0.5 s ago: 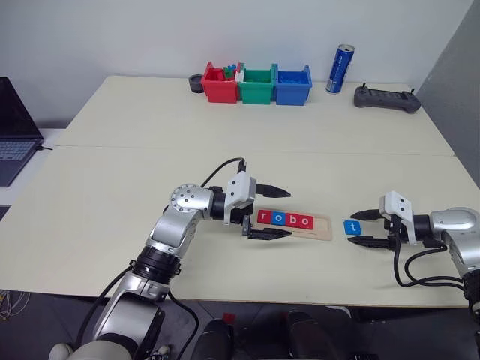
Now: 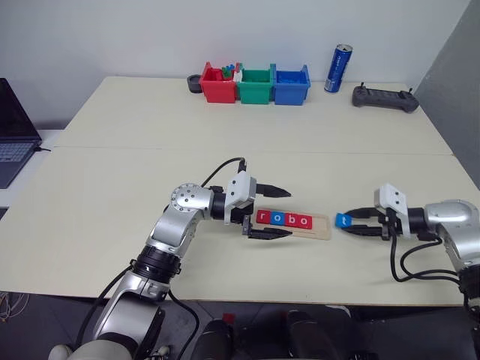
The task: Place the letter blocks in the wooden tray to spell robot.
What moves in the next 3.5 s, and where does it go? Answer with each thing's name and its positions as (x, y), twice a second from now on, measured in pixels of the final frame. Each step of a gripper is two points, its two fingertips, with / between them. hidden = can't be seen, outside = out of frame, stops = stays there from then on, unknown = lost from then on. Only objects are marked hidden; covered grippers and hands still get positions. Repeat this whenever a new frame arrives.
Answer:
blue letter t block: (343, 220) (335, 223) (326, 225) (325, 225) (323, 224) stops
right gripper: (343, 214)/(341, 228) (335, 215)/(333, 230) (326, 217)/(325, 232) (328, 218)/(327, 231) (332, 218)/(331, 226) (336, 218)/(336, 221) (331, 218)/(331, 221) (325, 218)/(325, 220)

